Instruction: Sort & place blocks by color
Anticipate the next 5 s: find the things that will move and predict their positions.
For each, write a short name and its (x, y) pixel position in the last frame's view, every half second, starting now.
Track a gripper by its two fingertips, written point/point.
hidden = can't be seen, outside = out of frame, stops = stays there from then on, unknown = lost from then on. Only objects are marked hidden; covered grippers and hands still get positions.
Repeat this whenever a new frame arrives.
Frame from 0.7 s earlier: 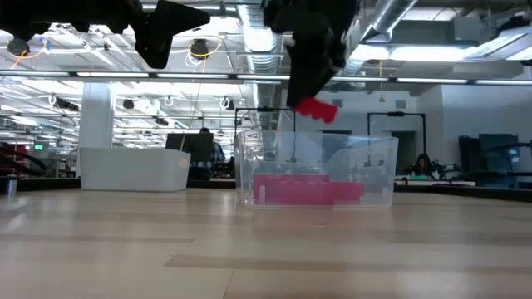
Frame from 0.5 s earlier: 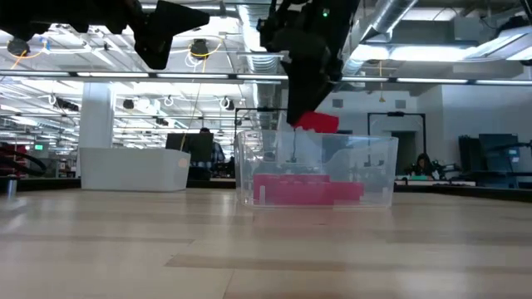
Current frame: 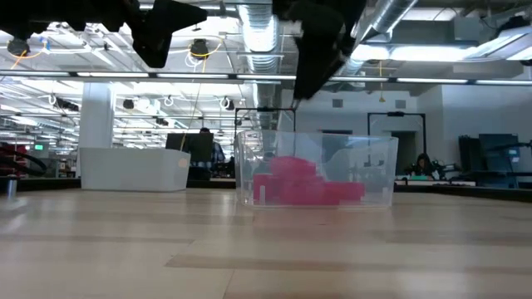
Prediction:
robot's left gripper: (204, 10)/outside (181, 2)/outside (171, 5)/outside (171, 38)/(168, 30) (172, 51)/(172, 51) (164, 67)/(164, 67) (148, 63)/(148, 63) (148, 78)/(148, 78) stops
robot's right gripper: (300, 104)/(308, 103) (379, 62)/(385, 67) (400, 40)/(400, 43) (420, 41)/(420, 42) (421, 53)/(421, 53) (418, 59)/(418, 60) (417, 67)/(417, 68) (420, 91)/(420, 93) (422, 99)/(422, 100) stops

